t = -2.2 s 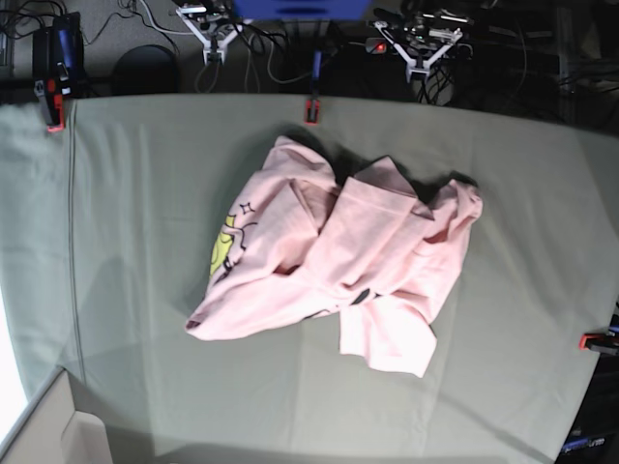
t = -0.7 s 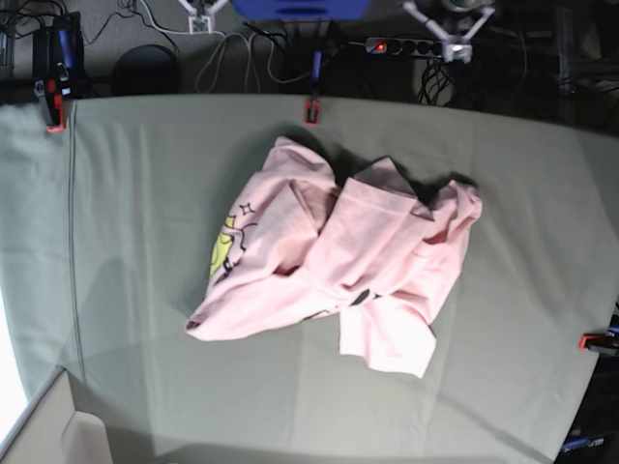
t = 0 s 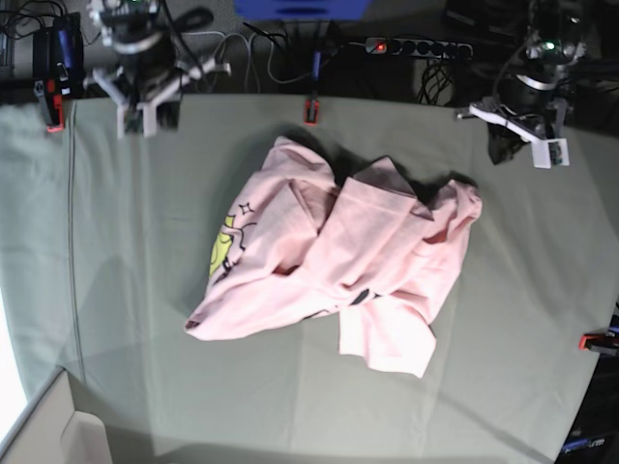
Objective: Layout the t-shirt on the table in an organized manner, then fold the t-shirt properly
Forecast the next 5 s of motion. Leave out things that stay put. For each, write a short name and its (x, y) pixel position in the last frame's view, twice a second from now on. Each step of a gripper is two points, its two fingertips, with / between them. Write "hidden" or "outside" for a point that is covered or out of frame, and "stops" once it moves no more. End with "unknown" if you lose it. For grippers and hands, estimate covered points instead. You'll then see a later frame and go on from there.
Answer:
pink t-shirt: (339, 255) (339, 255) (339, 255) (339, 255) (339, 255) (338, 255) (338, 255) (334, 254) (329, 253) (307, 242) (295, 232)
robot's left gripper: (495, 158)/(495, 158) (502, 182)/(458, 191) (526, 169)/(485, 181) (542, 153)/(503, 168) (557, 145)/(519, 161) (566, 140)/(528, 157) (566, 143)/(529, 160) (572, 168)/(532, 184) (539, 188)/(497, 202) (496, 188)/(452, 197) (463, 183)/(419, 189)
robot's right gripper: (170, 120)/(169, 120) (224, 145)/(197, 147) (329, 161)/(301, 171) (367, 168)/(342, 179) (362, 182)/(338, 193) (333, 196)/(309, 204) (333, 202)/(331, 203) (304, 289)/(302, 290) (200, 249)/(198, 249) (93, 221)/(92, 220) (90, 205)/(88, 204)

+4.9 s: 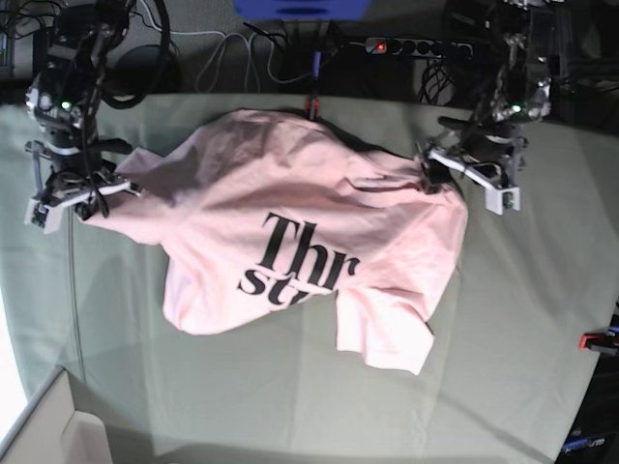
pink t-shirt: (295, 232) (294, 232) (294, 232) (295, 230) (296, 230) (299, 231) (297, 257) (278, 289) (249, 317) (244, 326) (269, 311)
robot's left gripper: (472, 181)/(429, 188) (444, 196)/(400, 199) (423, 210)/(419, 210) (440, 229)/(436, 229) (463, 232)/(460, 232) (463, 222)/(459, 223) (475, 272)/(472, 272) (441, 405)/(437, 405) (342, 457)/(338, 458) (337, 457)/(319, 460) (359, 392)/(331, 397)
robot's right gripper: (89, 209)/(87, 208) (90, 202)/(88, 201) (93, 224)/(79, 218) (113, 178)/(81, 165) (222, 127)/(188, 121) (233, 127)/(232, 127) (189, 192)/(188, 192) (116, 298)/(115, 297) (21, 351)/(20, 351) outside (37, 340)/(8, 327)

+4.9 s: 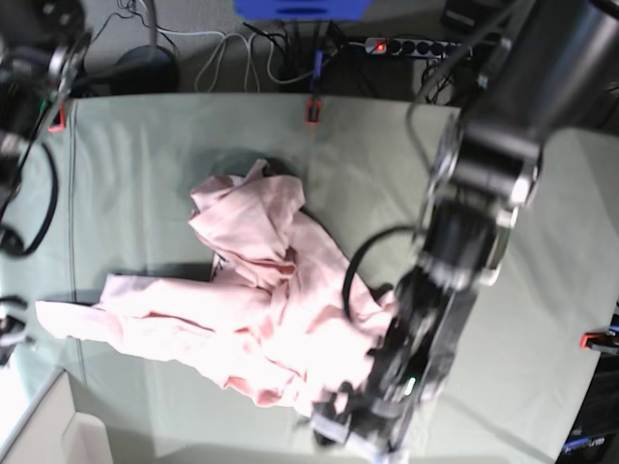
pink t-shirt: (269, 311) (269, 311) (269, 311) (267, 311) (257, 308) (247, 304) (243, 297) (243, 292) (249, 285) stops
robot's left gripper: (354, 426)/(326, 431) (403, 265)/(378, 273) (462, 214)/(439, 224) (478, 213)/(456, 224) (472, 215)/(449, 226) (361, 222)/(335, 226) (284, 212)/(259, 217) (274, 226)/(252, 230) (348, 242)/(346, 242) (512, 270)/(512, 270) (418, 229)/(418, 229)
robot's right gripper: (6, 355)/outside (181, 308)/(146, 312) (259, 277)/(227, 289) (269, 259)/(238, 272) (230, 286)/(225, 287) (125, 267)/(121, 267) (123, 241)/(119, 241) (124, 229)/(120, 228) (129, 218)/(125, 218) (159, 215)/(154, 215) (148, 211)/(124, 212)

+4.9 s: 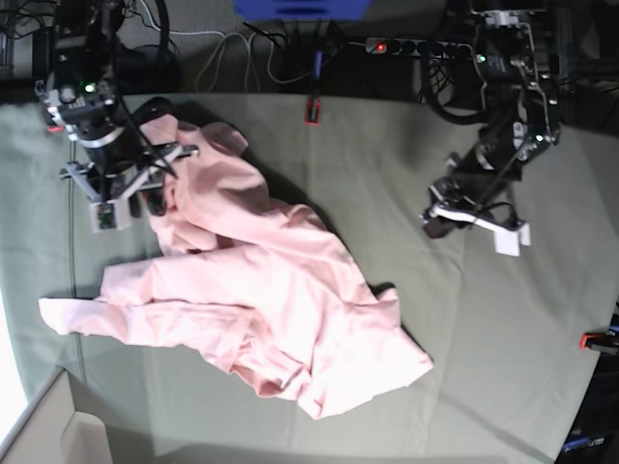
pink t-shirt: (249, 284) (244, 280) (243, 280) (243, 279) (243, 279) (243, 279) (255, 275) (324, 261) (391, 262) (396, 265) (395, 265)
robot's left gripper: (434, 232)/(434, 232) (335, 203)/(335, 203) (306, 179)/(291, 179) (314, 186)/(268, 183) (271, 182)/(226, 168) (245, 180)/(209, 170) (310, 209)/(309, 209) (518, 274)/(516, 274) (576, 292)/(575, 293) (591, 288)/(565, 313) (615, 205)/(593, 232)
robot's right gripper: (160, 209)/(141, 211) (100, 200)/(70, 195) (102, 199)/(72, 194) (102, 199)/(72, 195) (101, 199)/(72, 194) (102, 194)/(72, 189) (101, 194)/(71, 189) (128, 200)/(97, 197) (176, 224)/(140, 226) (266, 239)/(228, 252) (299, 232)/(267, 253)

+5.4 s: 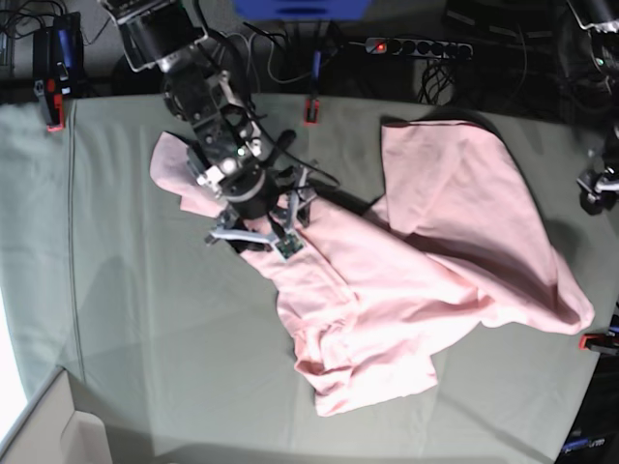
pink t-shirt: (395, 265) (394, 265) (382, 266) (377, 267) (374, 268) (373, 268) (383, 269) (386, 269) (386, 270) (341, 284) (294, 295)
robot's left gripper: (608, 181)/(587, 209) (594, 180)/(574, 208) (594, 180)/(574, 208) (586, 180)/(566, 209) (492, 164)/(461, 182) (480, 171)/(468, 178) (547, 191)/(546, 192) (580, 214)/(579, 215) (579, 209)/(578, 210) (583, 249)/(582, 250) (518, 337)/(517, 338)
robot's right gripper: (297, 226)/(267, 246) (258, 254)/(250, 258) (191, 275)/(190, 275) (102, 269)/(101, 269) (122, 266)/(108, 265) (130, 268)/(106, 267) (183, 277)/(155, 281) (206, 302)/(177, 308) (200, 290)/(180, 294) (128, 292)/(127, 291) (39, 266)/(38, 265)

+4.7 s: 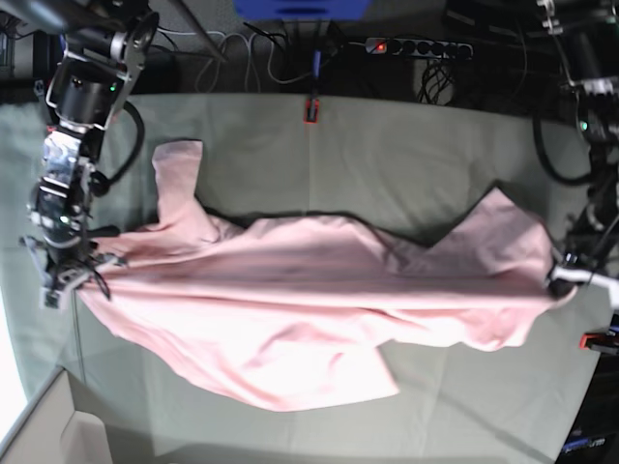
pink t-shirt: (311, 293) (283, 296) (277, 297) (277, 297) (277, 296) (280, 293) (288, 287) (291, 281) (293, 259) (296, 240) (297, 237)
robot's left gripper: (558, 288)/(557, 289) (508, 332)/(507, 333) (533, 331)/(494, 354) (498, 238)/(452, 252) (444, 262)/(415, 263) (488, 244)/(488, 244) (517, 239)/(517, 239) (521, 236)/(521, 236) (522, 212)/(521, 212) (513, 141)/(513, 141) (512, 134)/(509, 134)
robot's right gripper: (79, 283)/(78, 283) (50, 270)/(36, 266) (47, 259)/(21, 251) (80, 211)/(55, 203) (84, 199)/(58, 192) (136, 222)/(108, 220) (165, 198)/(130, 196) (168, 189)/(166, 189) (128, 156)/(126, 156) (132, 117)/(130, 117) (128, 116)/(126, 116)

